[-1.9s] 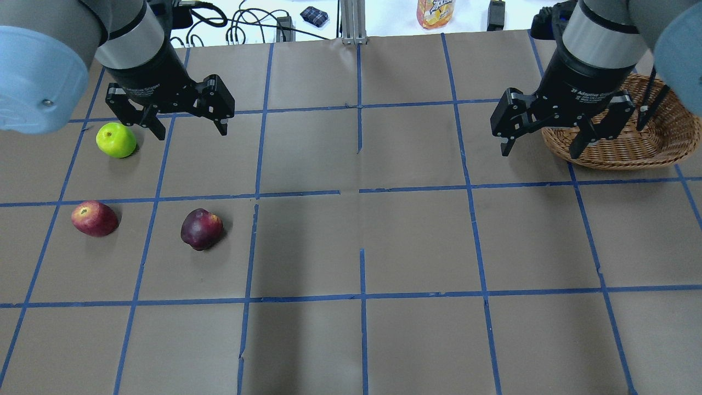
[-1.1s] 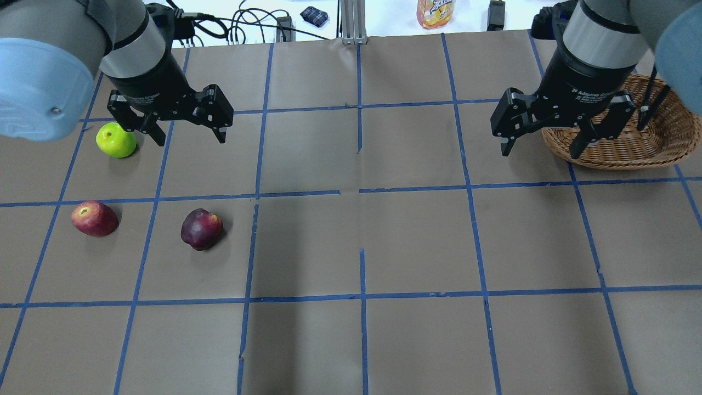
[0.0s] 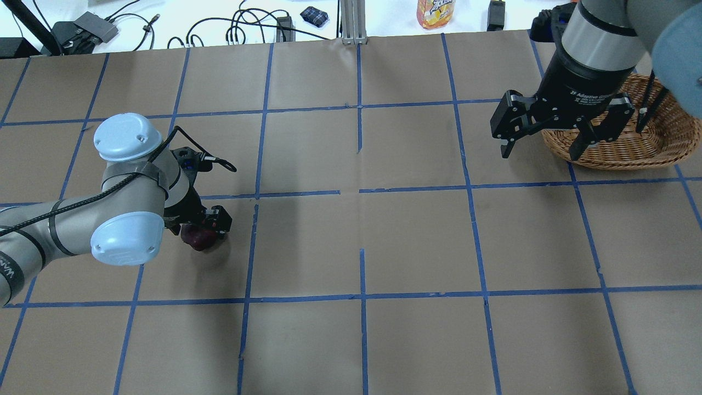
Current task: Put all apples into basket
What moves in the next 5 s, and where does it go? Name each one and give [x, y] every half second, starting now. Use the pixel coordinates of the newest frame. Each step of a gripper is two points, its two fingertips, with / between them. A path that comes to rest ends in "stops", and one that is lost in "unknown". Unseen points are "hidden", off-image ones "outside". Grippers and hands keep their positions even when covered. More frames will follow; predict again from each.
dark purple-red apple: [202, 229] [202, 229] [207, 217] [252, 193] [322, 178] [351, 185] [358, 189] stops
robot's left gripper: [181, 231]/[222, 234] [184, 228]/[222, 231] [189, 221]/[223, 224] [228, 193]/[262, 185] [314, 181]/[346, 168] [337, 188]/[369, 177] [319, 163]/[356, 147] [232, 146]/[272, 136] [118, 162]/[159, 162] [60, 192]/[97, 196] [71, 217]/[106, 221]
robot's right gripper: [505, 153]/[568, 156] [504, 151]/[565, 153] [503, 153]/[564, 155] [497, 162]/[554, 164] [491, 151]/[546, 154] [485, 153]/[538, 156] [474, 151]/[524, 155] [426, 147]/[474, 154] [373, 152]/[414, 162] [345, 164]/[384, 175] [342, 176]/[379, 185]

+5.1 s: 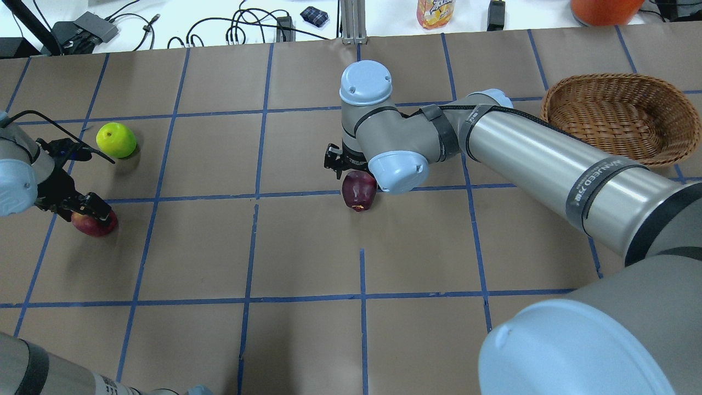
dark purple-red apple: [360, 190] [367, 180] [384, 168] [497, 126] [602, 111] [645, 115] [652, 124] [654, 125] [640, 119] stops
red apple: [95, 218] [100, 210] [111, 199] [192, 171] [293, 173] [341, 182] [351, 188] [356, 191] stops
robot's left gripper: [73, 219]/[108, 223] [78, 219]/[111, 223] [96, 201]/[124, 206] [176, 170]/[206, 173] [284, 169]/[316, 165] [338, 194]/[369, 190] [337, 182]/[374, 173] [270, 135]/[308, 124] [138, 121]/[178, 114] [100, 107]/[136, 111] [90, 122]/[124, 127]
robot's right gripper: [342, 177]/[379, 186] [348, 180]/[378, 187] [363, 160]/[398, 164] [472, 115]/[513, 118] [590, 105]/[632, 103] [634, 109]/[672, 102] [644, 117]/[680, 109] [645, 119]/[689, 108] [623, 106]/[670, 93] [515, 102]/[563, 98] [401, 134]/[447, 137]

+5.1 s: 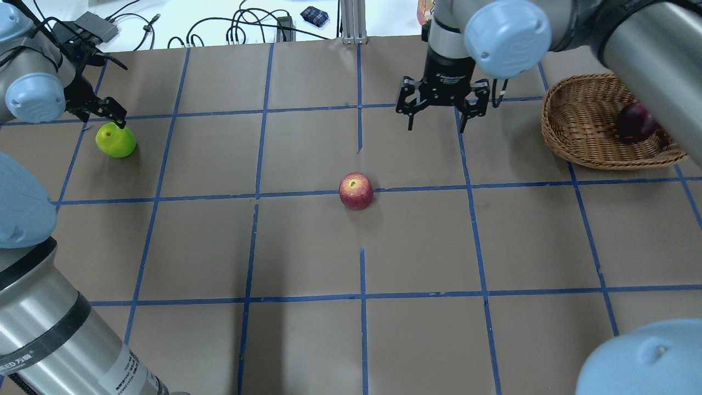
red apple: [356, 191] [356, 191] [356, 191] [356, 191] [361, 187] [393, 163] [502, 129] [564, 121] [589, 118] [608, 117] [612, 118]
green apple: [116, 139] [116, 140] [117, 142] [136, 135] [165, 129] [249, 131] [335, 161] [354, 178] [361, 185] [366, 190] [366, 190]
robot's left gripper: [92, 124]/[126, 129] [108, 135]/[139, 138] [104, 141]/[134, 144] [103, 140]/[131, 144] [151, 130]/[182, 130] [237, 134]/[271, 128] [324, 168]/[360, 163] [338, 181]/[376, 176] [325, 152]/[368, 145] [259, 119]/[312, 111] [188, 121]/[245, 119]
robot's right gripper: [392, 140]/[438, 143] [349, 178]/[391, 179] [340, 189]/[380, 189] [338, 189]/[377, 189] [342, 192]/[374, 193] [377, 161]/[410, 163] [497, 126]/[535, 127] [576, 118]/[613, 115] [594, 116]/[627, 111] [587, 122]/[619, 118] [595, 118]/[627, 113]

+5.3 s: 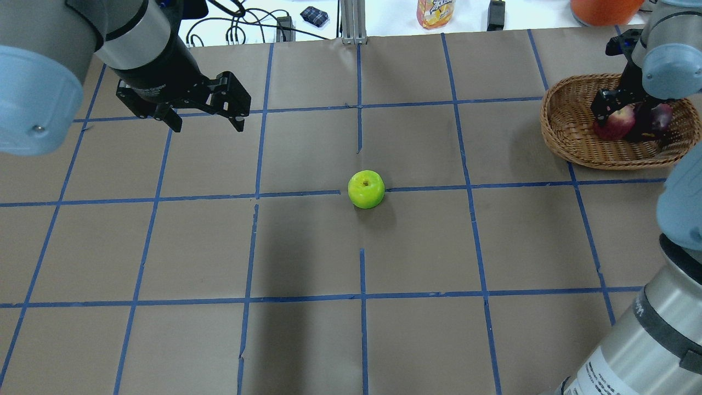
dark purple-red apple: [652, 121] [658, 122] [664, 123] hidden [668, 124] [668, 124] [668, 124] [668, 124] hidden [668, 124] [668, 124]
green apple: [366, 190] [366, 190] [366, 190] [366, 190] [366, 190] [366, 190] [366, 190] [372, 184] [407, 147] [484, 113] [559, 104]
robot's left gripper: [183, 127]/[240, 126] [178, 120]/[234, 117] [166, 117]/[222, 113] stops
robot's right gripper: [603, 121]/[639, 115] [599, 118]/[642, 111] [511, 110]/[553, 110] [410, 133]/[451, 137] [362, 163]/[401, 169] [351, 176]/[389, 182] [349, 182]/[387, 187] [348, 180]/[382, 185] [366, 147]/[401, 154] [469, 104]/[508, 108] [543, 100]/[582, 98]

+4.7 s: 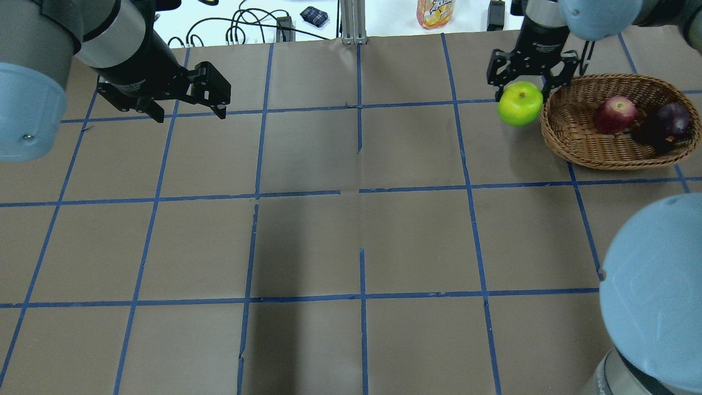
green apple: [520, 103] [569, 105] [584, 111] [585, 125] [584, 132] stops
robot's right gripper: [500, 99]/[540, 100] [552, 102]/[591, 99] [565, 110]/[602, 107] [565, 122]/[601, 118] [578, 123]/[620, 120] [587, 99]/[640, 93] [546, 120]/[607, 116] [486, 141]/[546, 139] [489, 134]/[550, 133] [501, 131]/[563, 131] [504, 131]/[568, 131]

